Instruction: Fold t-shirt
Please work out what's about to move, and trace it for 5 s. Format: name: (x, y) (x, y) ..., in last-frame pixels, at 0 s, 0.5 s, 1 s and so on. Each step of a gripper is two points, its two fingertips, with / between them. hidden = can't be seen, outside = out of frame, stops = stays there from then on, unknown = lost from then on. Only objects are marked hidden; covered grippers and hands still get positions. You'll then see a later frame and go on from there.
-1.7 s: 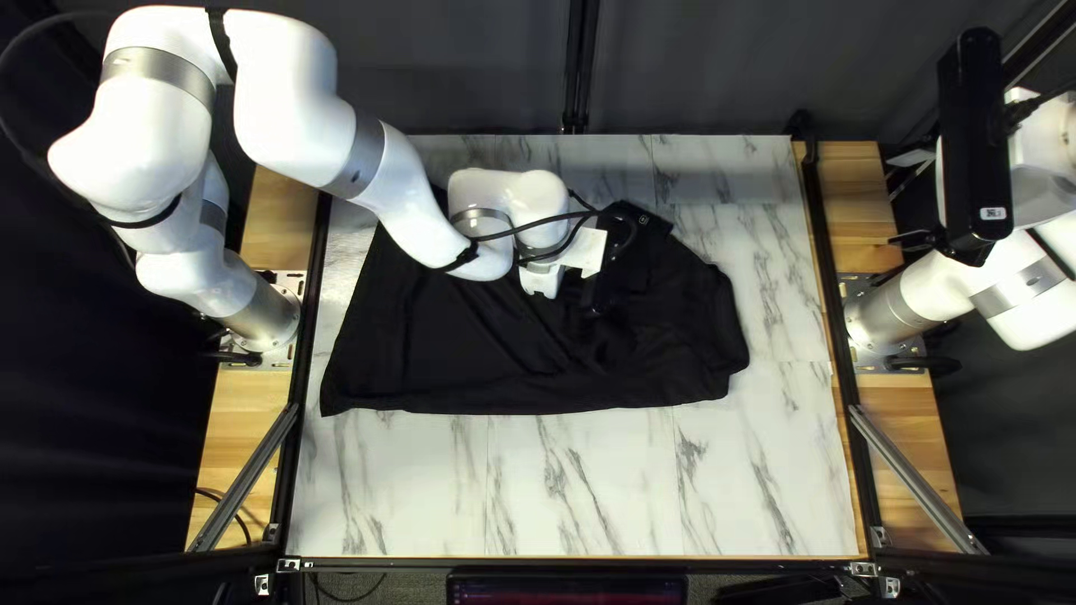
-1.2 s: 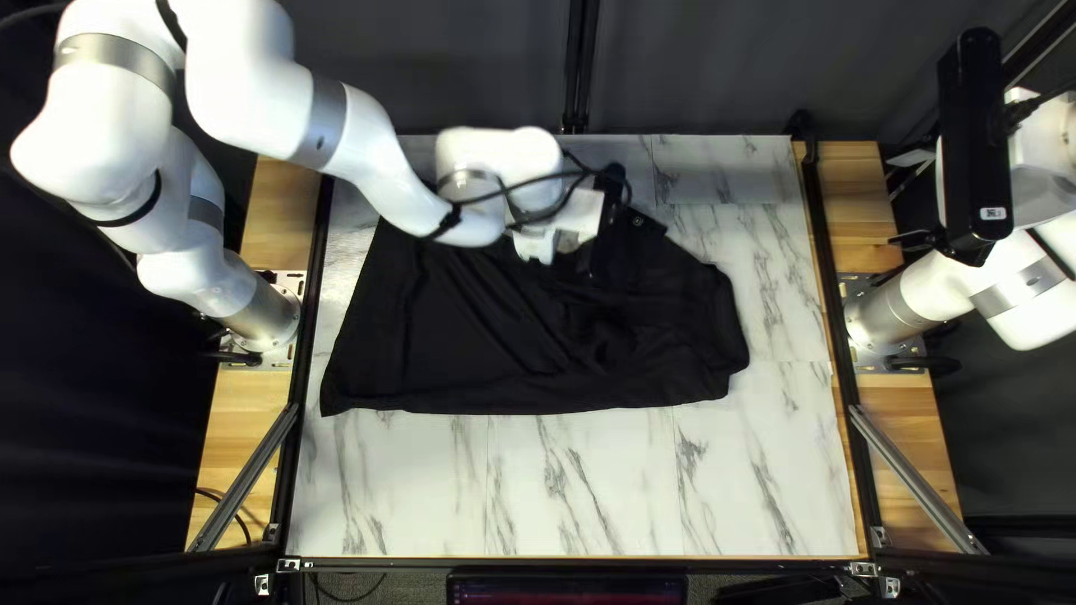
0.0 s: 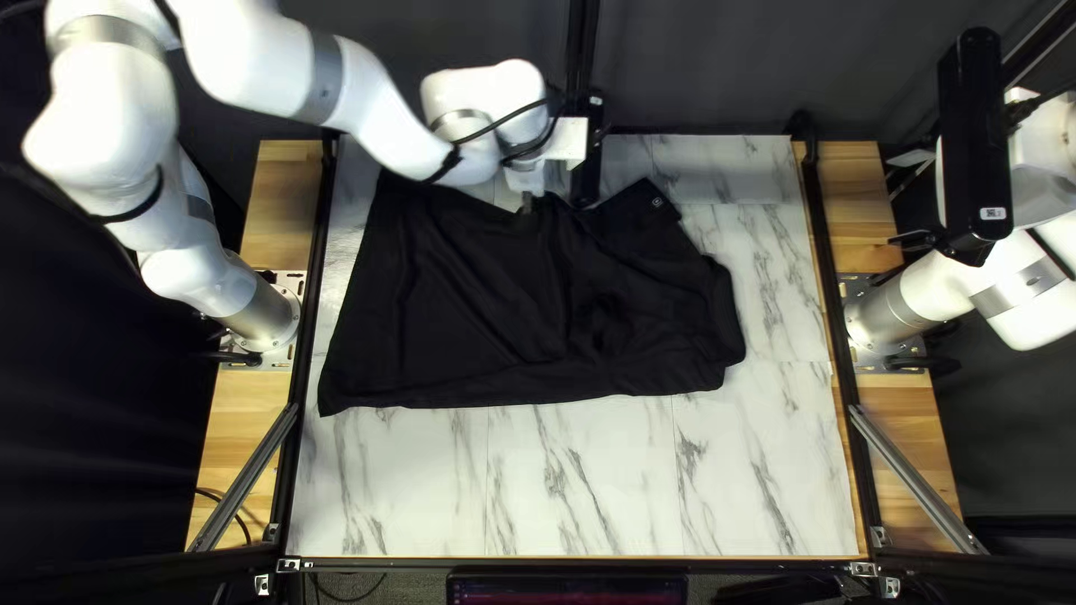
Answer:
black t-shirt: (528, 301) (528, 301) (528, 301) (528, 301) (528, 301) (528, 303) (528, 315) (528, 325) stops
left gripper: (528, 215)/(530, 178) (534, 319)/(534, 277) (557, 381)/(555, 338) (559, 394)/(558, 359) (559, 381)/(559, 372) (555, 420)/(555, 412) (558, 455)/(558, 447) (556, 494)/(559, 462) (549, 459)/(554, 414) (565, 339)/(572, 296) (572, 288)/(577, 257)

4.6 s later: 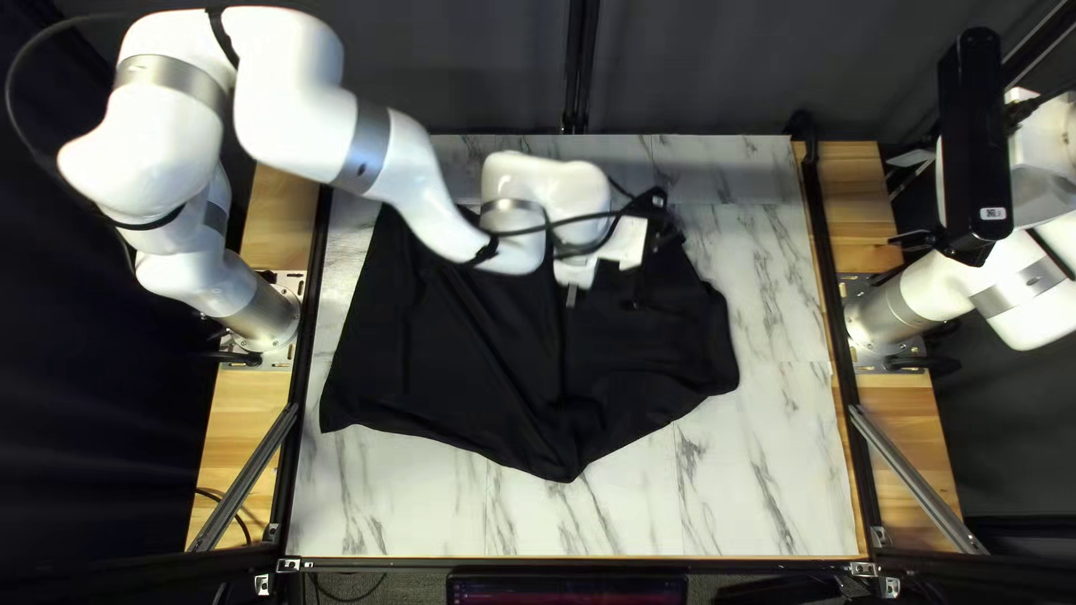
left gripper: (570, 311)/(577, 269) (573, 282)/(577, 255) (576, 254)/(578, 240) (584, 237)/(586, 228) (593, 221)/(595, 213) (600, 208)/(602, 199) (581, 216)/(584, 189) (503, 191)/(506, 158) (365, 136)/(374, 107) (314, 121)/(327, 93) (311, 121)/(325, 92)

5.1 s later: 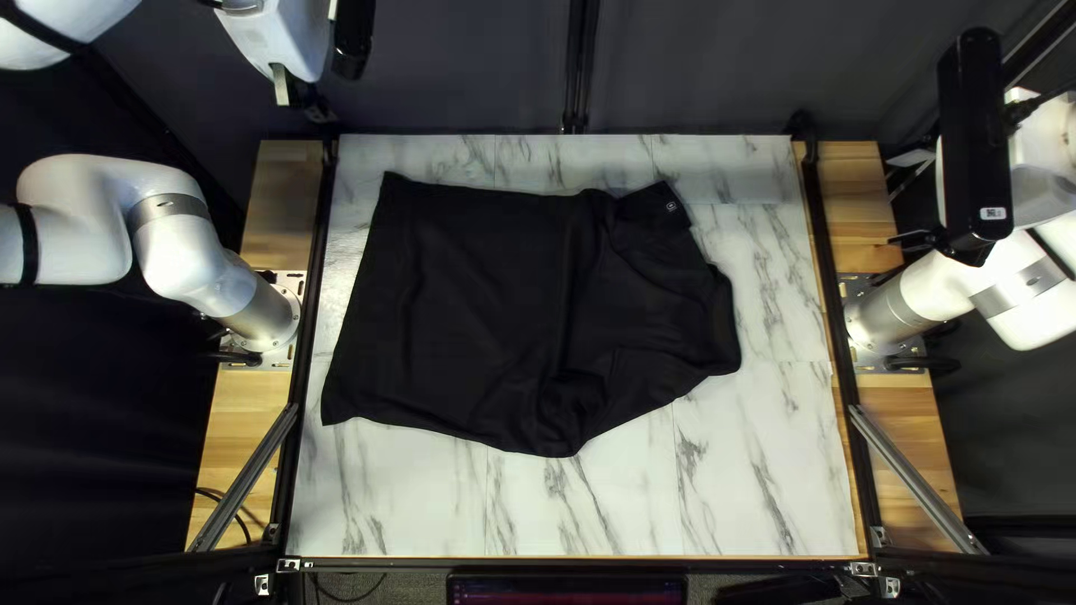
black t-shirt: (528, 311) (528, 311) (528, 311) (528, 311) (528, 311) (528, 311) (528, 311) (528, 311) (535, 317) (544, 325) (548, 328)
right gripper: (888, 242)/(884, 185) (786, 321)/(782, 267) (735, 390)/(730, 346) (715, 385)/(709, 343) (694, 394)/(691, 353) (688, 384)/(683, 345) (686, 403)/(683, 365) (687, 420)/(685, 384) (708, 429)/(707, 412) (725, 451)/(726, 427) (722, 451)/(725, 415)

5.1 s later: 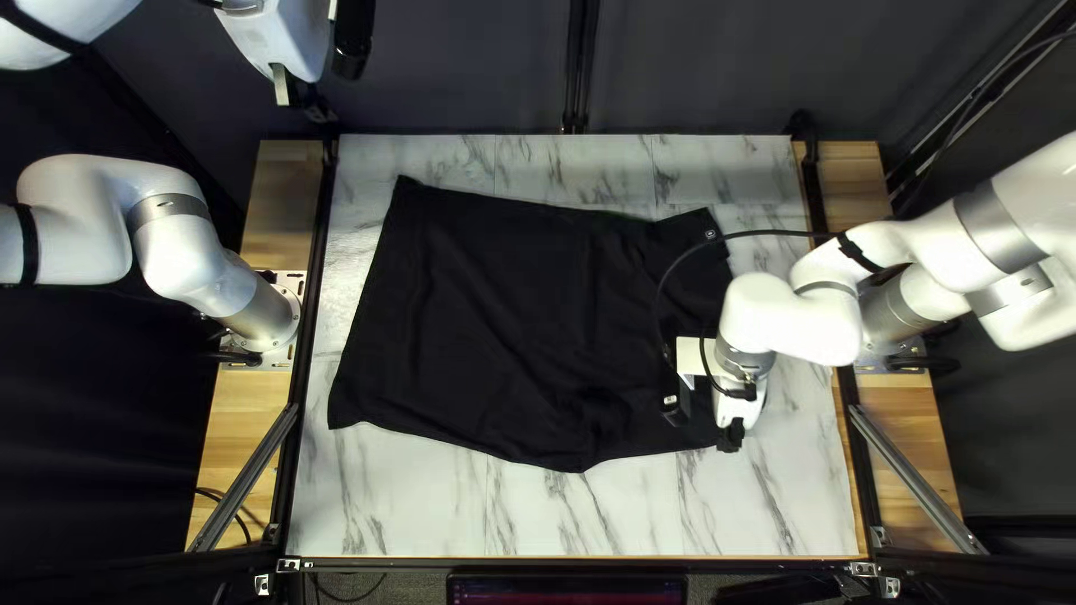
right gripper: (720, 449)/(723, 412) (713, 459)/(716, 422) (711, 455)/(715, 418) (698, 462)/(703, 426) (707, 465)/(710, 448) (732, 481)/(733, 472) (735, 494)/(737, 466) (729, 496)/(731, 457) (720, 498)/(724, 459) (730, 502)/(732, 481) (748, 512)/(747, 495)

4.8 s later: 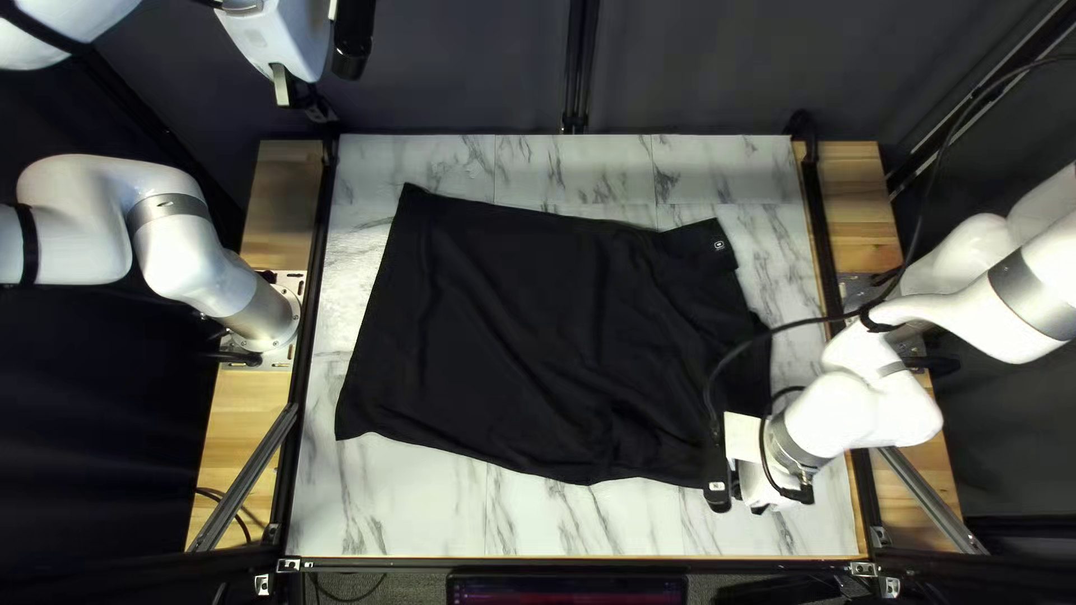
right gripper: (753, 511)/(753, 501) (735, 513)/(734, 483) (695, 508)/(696, 467) (645, 508)/(652, 466) (629, 504)/(641, 464) (623, 497)/(636, 457) (636, 484)/(652, 445) (654, 467)/(674, 431) (663, 450)/(686, 416) (651, 446)/(669, 409) (641, 439)/(637, 402)

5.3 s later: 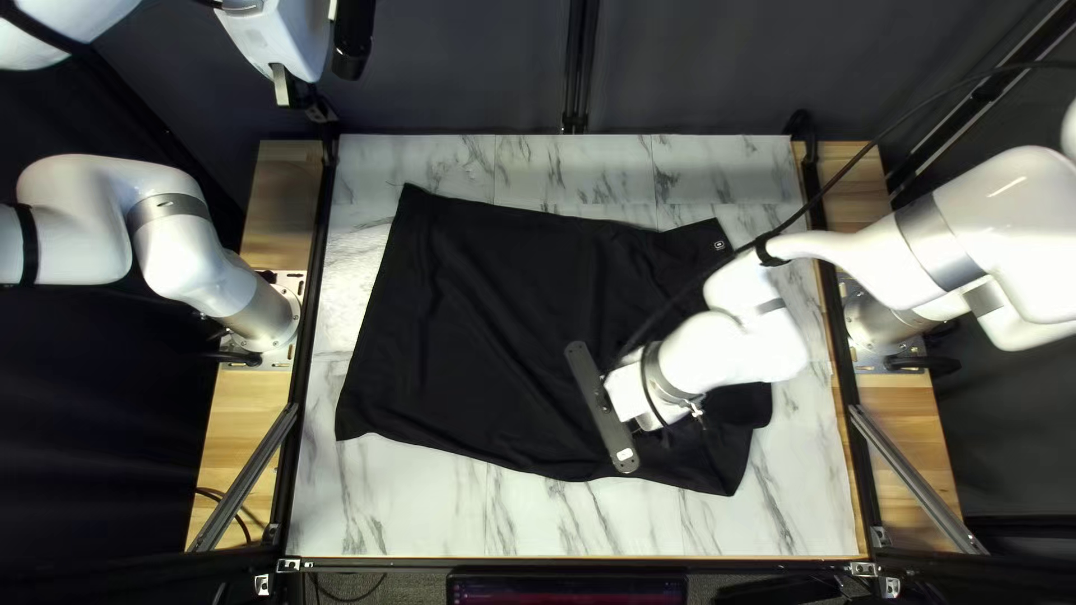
right gripper: (637, 432)/(620, 397) (622, 439)/(602, 406) (617, 438)/(601, 413) (615, 436)/(604, 418) (615, 434)/(608, 420) (623, 438)/(613, 411) (636, 432)/(625, 395) (666, 374)/(662, 334) (693, 337)/(688, 297) (693, 317)/(687, 277) (684, 301)/(679, 262)

